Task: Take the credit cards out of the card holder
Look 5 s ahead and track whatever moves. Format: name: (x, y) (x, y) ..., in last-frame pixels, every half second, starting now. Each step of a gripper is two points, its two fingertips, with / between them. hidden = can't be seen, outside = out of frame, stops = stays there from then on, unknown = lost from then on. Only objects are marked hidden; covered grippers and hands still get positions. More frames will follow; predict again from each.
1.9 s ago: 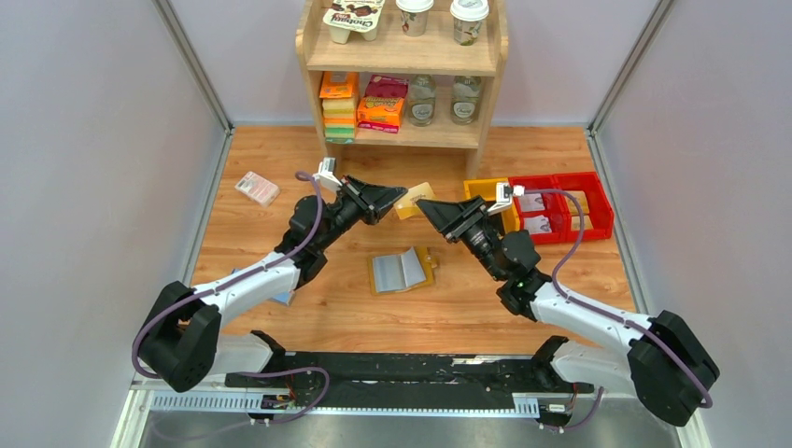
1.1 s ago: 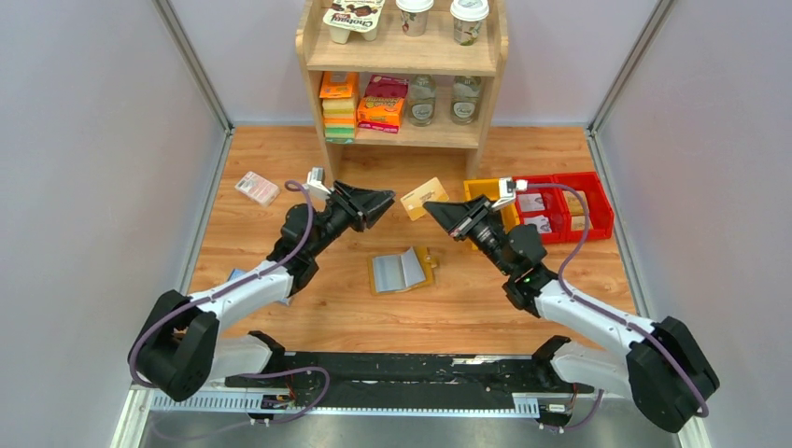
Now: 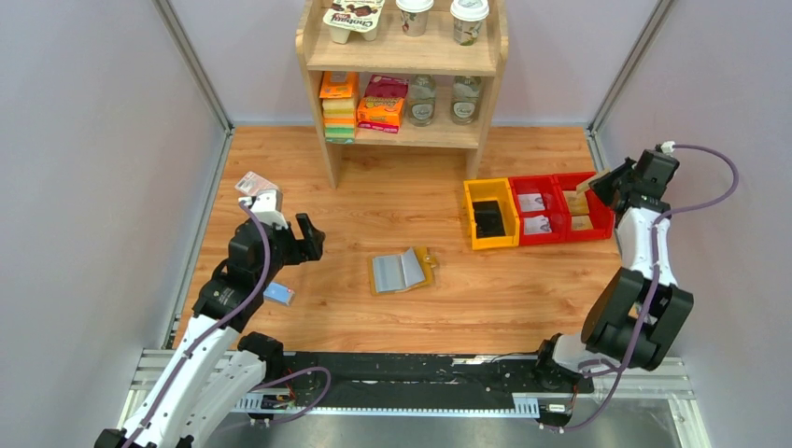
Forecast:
gold credit card: (593, 182) (584, 190) (576, 199) hidden (574, 202) stops
robot's left gripper: (290, 236)/(323, 233) (289, 239)/(322, 236) (293, 243)/(324, 239) (302, 247)/(332, 242) (306, 254)/(335, 247) (304, 253)/(334, 249) (307, 262)/(335, 260) (329, 261)/(354, 257) (363, 259)/(370, 258) (372, 255)/(381, 253) (375, 257)/(385, 254)
robot's right gripper: (593, 181)/(593, 181) (578, 189)/(578, 189) (573, 196)/(576, 201) (576, 186)/(590, 205) (435, 225)/(464, 224) (377, 278)/(404, 264) (382, 284)/(406, 272) (393, 279)/(401, 276) (392, 281)/(397, 279) stops

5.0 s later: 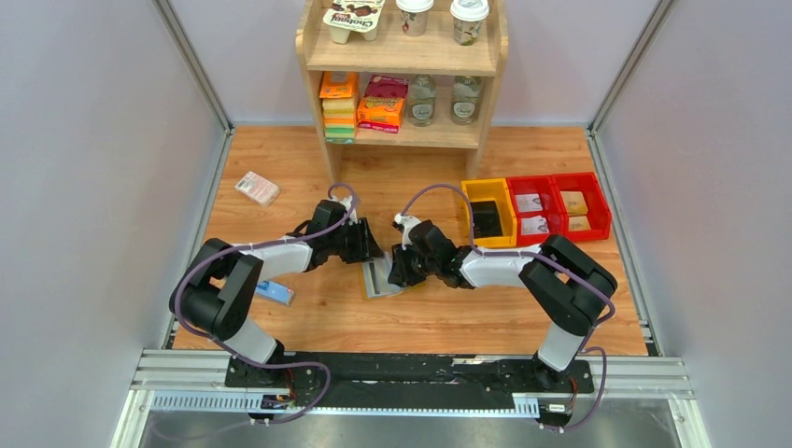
yellow card holder with grey sleeves: (392, 274) (395, 273) (401, 273) (408, 272) stops
robot's left gripper: (375, 257)/(385, 254) (379, 256)/(389, 253) (386, 257)/(394, 254) (393, 261)/(401, 258) (415, 253)/(423, 250) (424, 257)/(432, 253) (418, 241)/(426, 238) (387, 265)/(392, 264) (382, 280)/(387, 279) stops
robot's right gripper: (390, 280)/(393, 279) (390, 280)/(394, 279) (384, 282)/(397, 277) (390, 278)/(416, 268) (409, 265)/(436, 256) (412, 275)/(431, 268) (412, 280)/(424, 276) (409, 279)/(417, 277) (404, 281)/(411, 280) (404, 274)/(411, 274) (400, 274)/(406, 273)

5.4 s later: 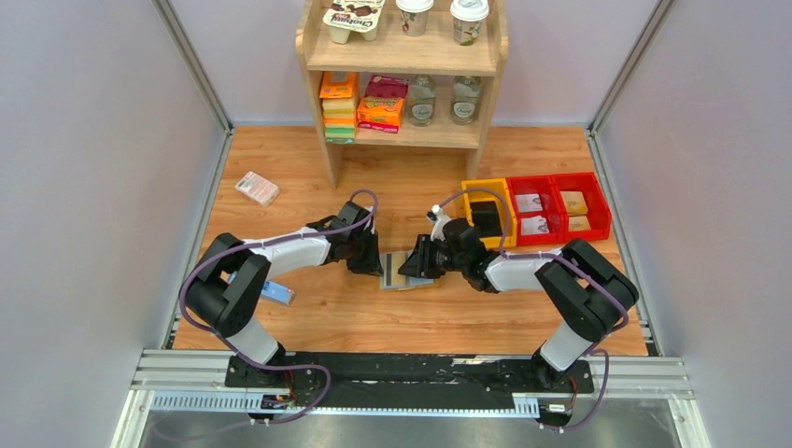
gold credit card: (397, 270) (394, 267) (391, 265) (391, 265) (397, 269) (400, 271) (405, 272) (406, 272) (406, 272) (412, 276) (412, 276)
robot's right gripper: (398, 271)/(404, 271) (396, 268)/(400, 268) (393, 265)/(396, 265) (394, 267)/(394, 267) (400, 273)/(401, 273) (401, 274)/(401, 274) (411, 277)/(411, 277) (411, 278)/(412, 278) (410, 276)/(410, 276) (418, 281)/(418, 281) (418, 281)/(418, 281)

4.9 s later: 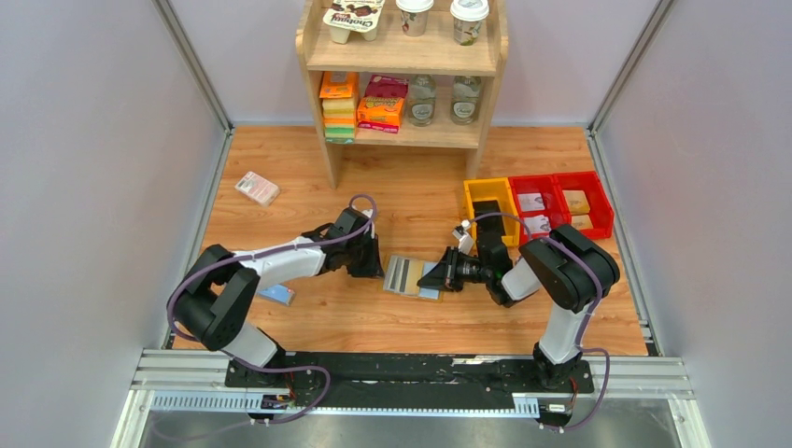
gold credit card: (412, 276) (412, 276) (412, 276) (412, 276) (412, 276) (414, 276) (426, 278) (429, 267) (422, 251) (407, 239) (401, 230)
yellow card holder with grey sleeves: (413, 277) (413, 277) (413, 277) (413, 277) (413, 277) (413, 277) (413, 277) (403, 273) (394, 269) stops
robot's left gripper: (382, 275)/(385, 275) (397, 268)/(399, 268) (399, 271)/(399, 271) (399, 270)/(399, 270) (399, 270)/(399, 270) (399, 270)/(399, 270) (399, 270)/(399, 270) (385, 267)/(387, 267) (361, 231)/(383, 228) (371, 216)/(387, 205) (384, 229)/(396, 215)
robot's right gripper: (419, 281)/(419, 281) (417, 281)/(417, 281) (416, 281)/(416, 281) (419, 281)/(419, 281) (415, 278)/(419, 280) (419, 279)/(419, 279) (432, 280)/(432, 280) (430, 277)/(430, 277) (426, 254)/(426, 254) (422, 245)/(422, 245) (410, 238)/(410, 238)

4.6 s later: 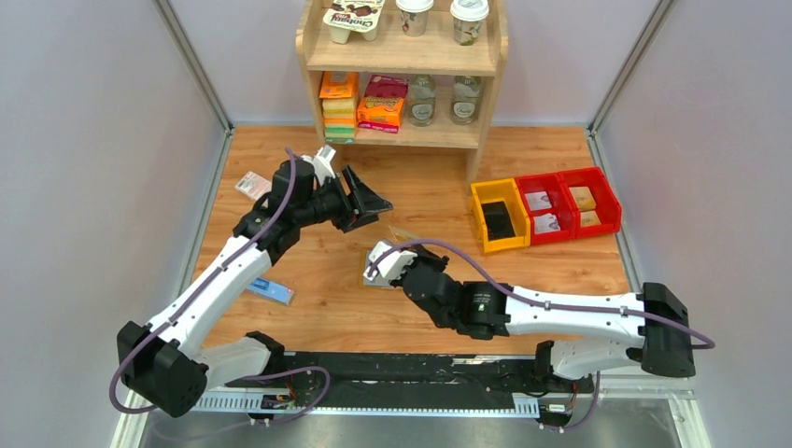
gold credit card: (403, 235) (401, 229) (401, 227) (399, 217) (401, 207) (405, 200) (425, 191) (510, 177) (553, 184) (567, 195) (582, 206)
robot's left gripper: (378, 217)/(392, 204) (387, 227)/(396, 217) (395, 216)/(395, 216) (392, 207)/(392, 207) (392, 197)/(392, 197) (394, 194)/(394, 194) (393, 200)/(391, 194) (363, 219)/(375, 211) (331, 233)/(351, 232) (325, 237)/(347, 237) (327, 239)/(349, 238)
robot's right gripper: (416, 244)/(416, 244) (407, 237)/(407, 237) (397, 252)/(412, 234) (412, 247)/(448, 232) (409, 224)/(422, 223) (405, 204)/(410, 204) (414, 200)/(414, 200) (519, 180)/(519, 180) (583, 188)/(583, 188) (598, 195)/(598, 195) (583, 199)/(583, 199)

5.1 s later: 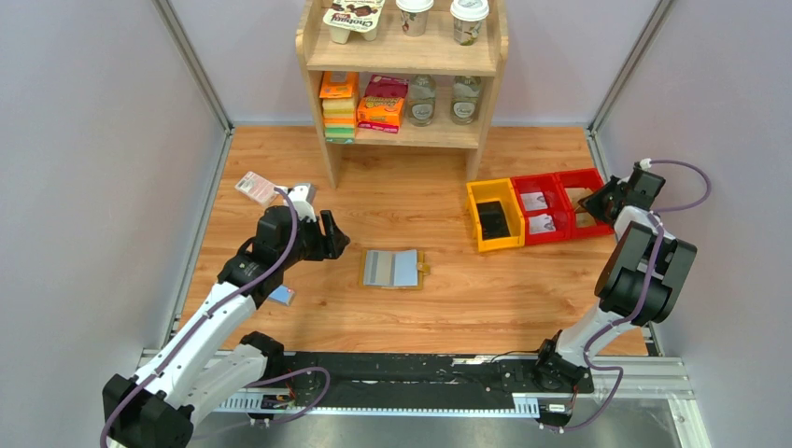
yellow card holder with grey sleeves: (394, 269) (394, 269) (394, 269) (394, 269) (394, 269) hidden hidden (411, 267) (412, 268) (416, 267) (418, 266)
robot's left gripper: (327, 239)/(349, 239) (329, 240)/(351, 240) (331, 242)/(352, 241) (323, 250)/(345, 248) (309, 258)/(332, 255) (306, 264)/(330, 260) (320, 262)/(342, 259) (354, 260)/(364, 258) (388, 264)/(394, 263) (398, 267)/(402, 266) (390, 273)/(394, 272)
robot's right gripper: (583, 199)/(583, 199) (583, 208)/(590, 217) (578, 187)/(597, 203) (436, 227)/(462, 225) (372, 277)/(397, 264) (371, 281)/(390, 270) (388, 276)/(393, 274) (406, 275)/(407, 275) (404, 274)/(404, 274) (426, 272)/(428, 272) (439, 258)/(451, 259)

